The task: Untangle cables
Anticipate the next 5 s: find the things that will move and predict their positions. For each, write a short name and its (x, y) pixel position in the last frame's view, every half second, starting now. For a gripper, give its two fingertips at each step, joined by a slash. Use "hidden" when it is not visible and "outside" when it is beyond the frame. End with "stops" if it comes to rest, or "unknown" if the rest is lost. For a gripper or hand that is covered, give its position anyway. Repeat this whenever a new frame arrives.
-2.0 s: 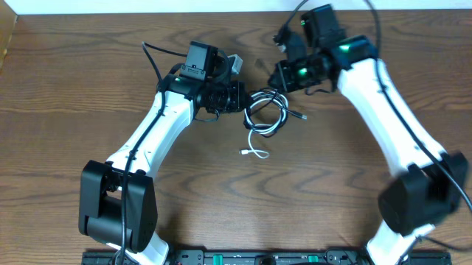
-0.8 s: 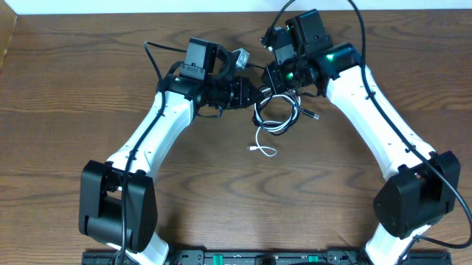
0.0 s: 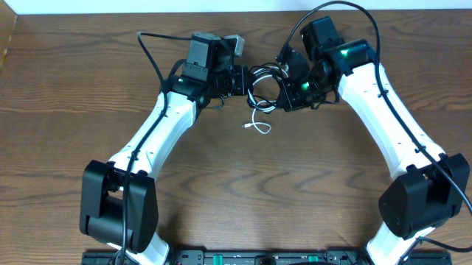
white cable: (263, 98) (263, 88) (267, 94) (267, 93) (251, 114) (255, 122) (258, 122) (250, 123) (241, 125) (244, 131) (250, 137)
black cable: (268, 87) (268, 78) (272, 83) (272, 82) (255, 101) (256, 111) (260, 111) (254, 113) (248, 117) (249, 122) (252, 126)
robot's left gripper: (253, 77)/(254, 77) (261, 68)/(262, 68) (268, 73)/(269, 73) (265, 62)/(266, 61) (240, 90)/(241, 89) (245, 98)/(245, 97) (248, 96)/(249, 95) (247, 96)/(248, 95) (238, 100)/(239, 100) (242, 110)/(243, 109) (245, 110)/(246, 110)
robot's right gripper: (278, 106)/(278, 106) (276, 102)/(276, 102) (273, 89)/(273, 89) (269, 92)/(280, 92) (270, 91)/(283, 85) (249, 114)/(258, 103) (249, 114)/(252, 110) (253, 105)/(253, 105) (300, 84)/(300, 84) (249, 117)/(260, 105) (244, 129)/(252, 118)

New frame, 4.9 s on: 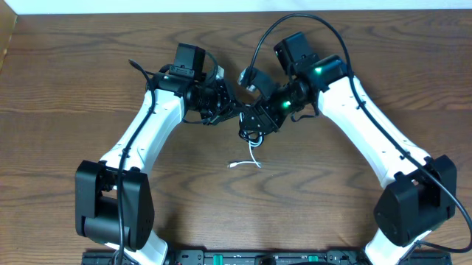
white cable: (250, 137) (253, 133) (265, 120) (265, 122) (263, 121) (266, 110) (270, 100) (272, 93) stops
black cable: (252, 127) (256, 123) (269, 114) (273, 116) (271, 114) (272, 103) (278, 97) (282, 92) stops
robot's left gripper: (245, 110)/(245, 110) (245, 110)/(245, 110) (241, 112)/(242, 111) (241, 114)/(242, 113) (239, 108)/(240, 107) (256, 93)/(257, 93) (263, 80)/(264, 81) (271, 60)/(272, 60) stops
robot's right gripper: (242, 127)/(251, 116) (248, 124)/(248, 124) (302, 105)/(302, 105) (337, 113)/(337, 113) (320, 111)/(342, 111) (292, 85)/(310, 81) (289, 75)/(306, 72) (289, 88)/(301, 91) (280, 86)/(288, 88) (277, 95)/(280, 96) (276, 92)/(279, 93)

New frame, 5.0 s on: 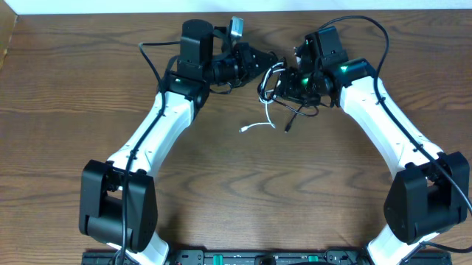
white cable: (269, 91) (271, 94) (272, 99) (267, 127) (265, 151) (271, 158) (282, 164) (281, 159) (274, 126) (271, 128) (269, 123)
black cable: (282, 90) (283, 93) (282, 95) (273, 119) (267, 141) (274, 148) (282, 155) (284, 151) (278, 118) (275, 120) (272, 115)
robot's left gripper: (275, 60)/(275, 60) (278, 62)/(279, 61) (277, 62)/(278, 61) (258, 105)/(259, 105) (243, 129)/(252, 127) (245, 140)/(260, 144) (254, 149)/(267, 152) (268, 144)/(269, 145) (268, 105)/(269, 105) (267, 104)/(269, 104) (269, 101)/(270, 101)
robot's right gripper: (276, 92)/(279, 93) (276, 94)/(278, 95) (276, 98)/(276, 98) (313, 117)/(313, 117) (317, 116)/(321, 116) (298, 111)/(313, 112) (294, 113)/(309, 113) (285, 113)/(295, 113) (277, 94)/(288, 94) (280, 99)/(290, 101) (274, 95)/(287, 102)

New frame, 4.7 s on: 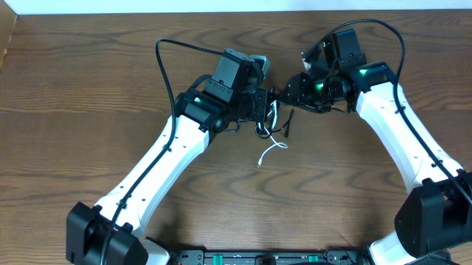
white cable: (269, 127) (268, 120) (265, 115) (257, 117) (236, 134) (257, 145) (266, 146) (266, 146) (267, 147) (272, 151) (269, 147)
black cable: (272, 119) (272, 112) (267, 108) (261, 108) (240, 125) (263, 139) (272, 144) (273, 144) (274, 145) (278, 149) (276, 145)
robot's left gripper: (268, 102)/(269, 102) (270, 98)/(271, 98) (272, 96)/(274, 96) (256, 82)/(257, 82) (236, 110)/(238, 110) (248, 118)/(257, 121) (263, 126)/(283, 134) (257, 122)/(279, 130) (251, 129)/(266, 130) (273, 142)/(286, 142) (261, 140)/(276, 143)
robot's right gripper: (277, 98)/(289, 102) (272, 94)/(285, 101) (264, 86)/(276, 93) (277, 111)/(277, 111) (288, 113)/(288, 113) (335, 113)/(339, 115) (330, 112)/(344, 119) (330, 113)/(346, 120) (323, 115)/(339, 121) stops

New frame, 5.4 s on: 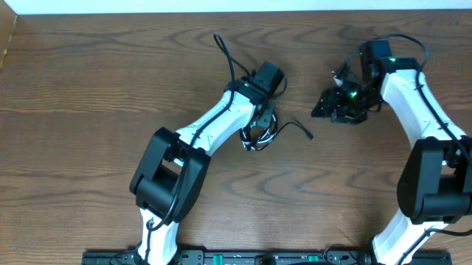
white cable: (259, 131) (259, 129) (261, 129) (265, 131) (267, 133) (261, 133) (259, 142) (261, 158) (271, 170) stops
black cable: (266, 130) (266, 127) (268, 127) (271, 129) (273, 132) (268, 133) (266, 141) (268, 156) (274, 168) stops
robot's left gripper: (246, 114)/(261, 118) (238, 115)/(251, 115) (243, 131)/(253, 129) (251, 133)/(255, 133) (253, 134)/(255, 134) (251, 134)/(252, 134) (234, 109)/(250, 111) (235, 129)/(255, 135) (240, 136)/(257, 145) (256, 145)/(270, 160) (258, 138)/(272, 154)
robot's right gripper: (312, 114)/(329, 119) (291, 109)/(305, 111) (278, 113)/(290, 113) (279, 123)/(287, 123) (286, 133)/(286, 133) (279, 125)/(279, 125) (270, 126)/(270, 126) (269, 141)/(269, 141) (284, 154)/(284, 154) stops

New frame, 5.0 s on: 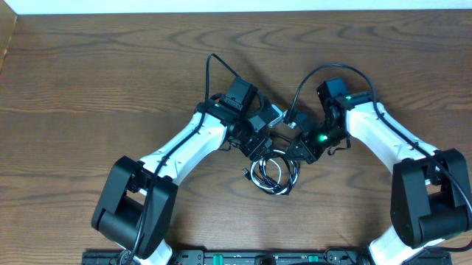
white cable: (272, 172) (271, 170) (273, 167) (276, 168) (272, 164) (265, 155) (270, 150) (276, 147) (276, 147) (276, 147) (276, 135)
black cable: (276, 170) (276, 168) (277, 165) (279, 166) (276, 161) (269, 150) (273, 145) (278, 141) (278, 140) (278, 140) (281, 130)
robot's left gripper: (258, 138)/(272, 154) (262, 137)/(278, 148) (262, 141)/(277, 150) (273, 149)/(276, 151) (275, 148)/(276, 149) (257, 140)/(258, 140) (260, 135)/(261, 135) (268, 129)/(269, 129) (269, 130)/(270, 129) (266, 130)/(267, 130) (261, 131)/(262, 130)
robot's right gripper: (286, 156)/(286, 156) (285, 154)/(285, 154) (285, 152)/(285, 152) (286, 153)/(286, 153) (290, 146)/(290, 146) (305, 110)/(314, 110) (278, 120)/(287, 123) (272, 124)/(277, 126) (268, 126)/(270, 127) (270, 127)/(270, 127) (304, 104)/(304, 104)

